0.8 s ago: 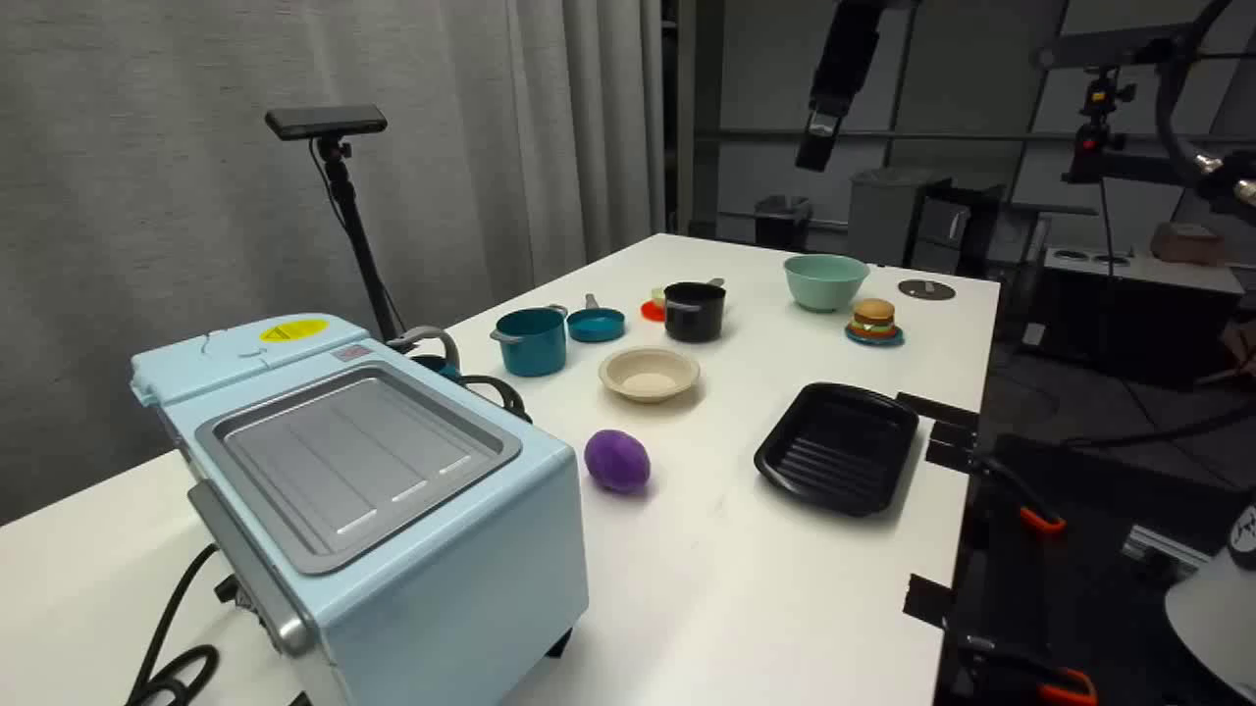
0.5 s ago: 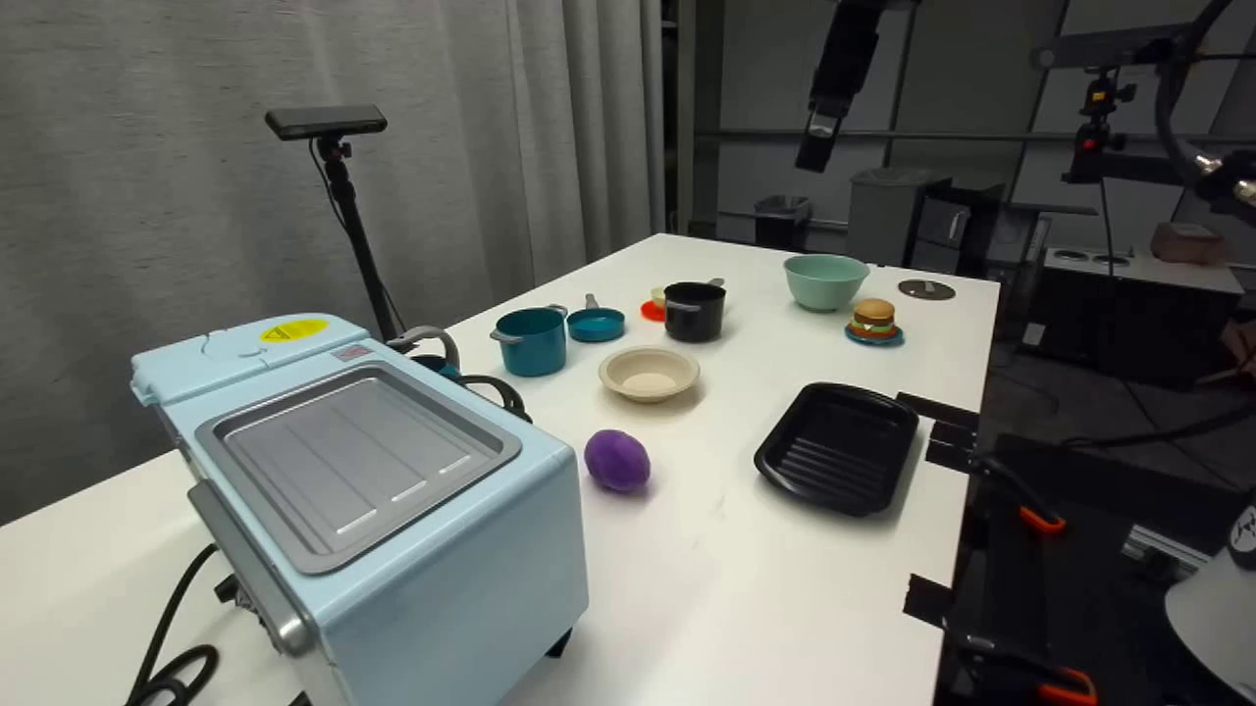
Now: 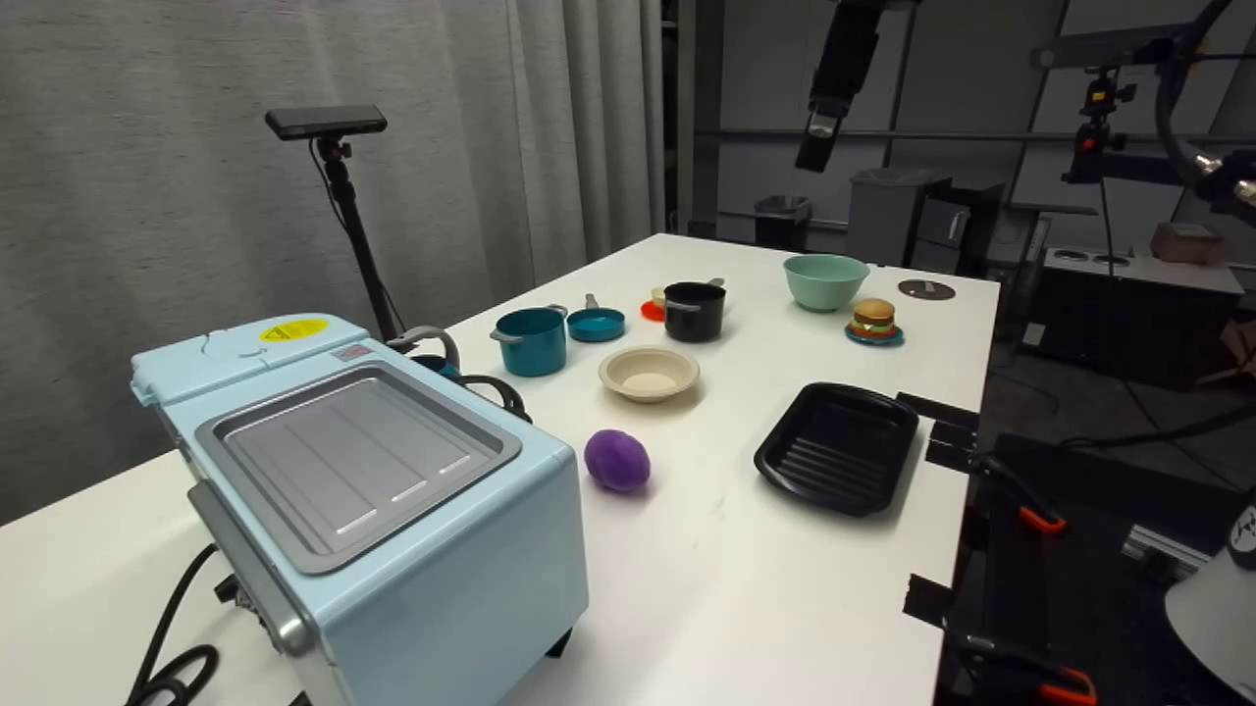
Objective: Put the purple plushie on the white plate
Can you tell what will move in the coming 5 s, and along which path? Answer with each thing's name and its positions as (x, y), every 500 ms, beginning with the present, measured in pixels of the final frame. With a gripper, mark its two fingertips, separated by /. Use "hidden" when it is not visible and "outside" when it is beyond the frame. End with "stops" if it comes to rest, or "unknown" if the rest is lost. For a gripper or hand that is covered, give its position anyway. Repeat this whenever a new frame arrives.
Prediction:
purple plushie: (616, 461) (616, 461) (616, 461) (616, 461) (616, 461) (616, 461) (616, 461) (615, 462) (614, 463) (626, 420) (640, 371)
gripper: (815, 159)/(811, 170) (815, 160)/(810, 171) (798, 200)/(790, 217) (731, 285)/(719, 313) (690, 334)/(679, 365) (684, 346)/(672, 378) (648, 394)/(634, 433) (630, 421)/(614, 460) (612, 452)/(600, 482) (588, 416)/(583, 430) (605, 337)/(602, 347)

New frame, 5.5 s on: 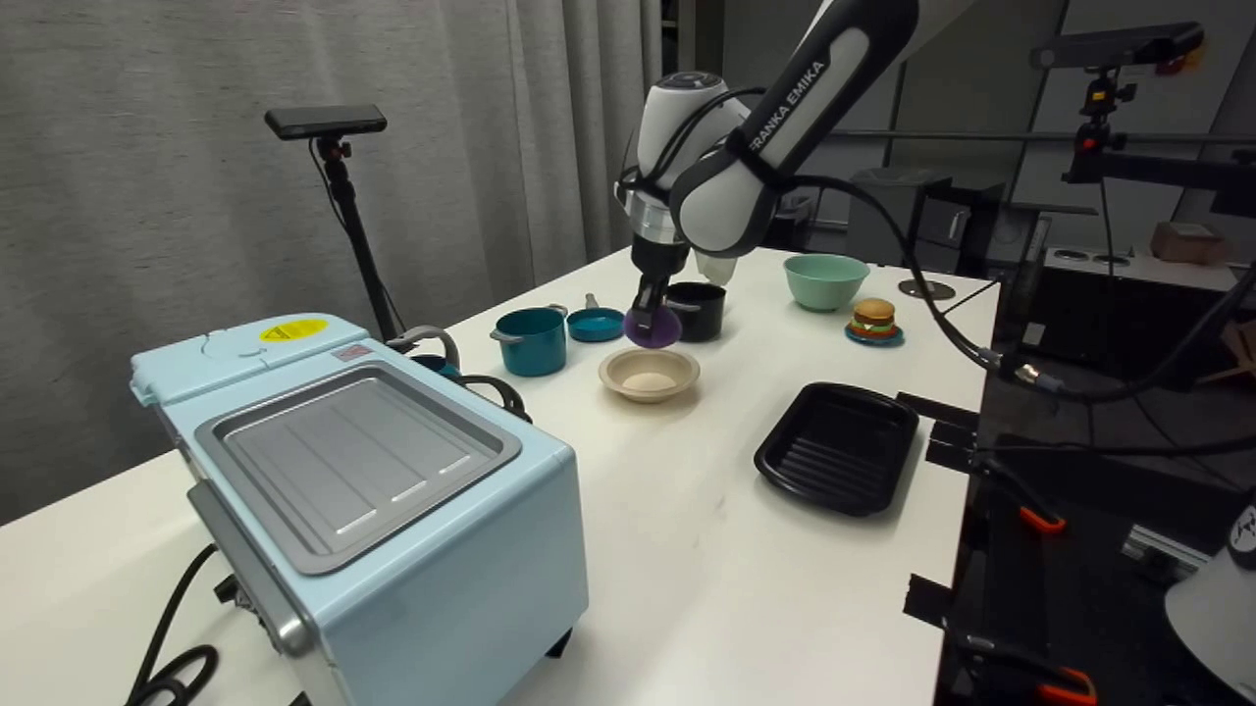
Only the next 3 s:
purple plushie: (653, 326) (667, 348) (672, 356) (671, 363) stops
gripper: (647, 323)/(643, 333) (665, 353)/(661, 363) (670, 349)/(662, 366) (659, 319)/(640, 352) (629, 282)/(605, 314) (627, 273)/(599, 303) (632, 272)/(603, 302)

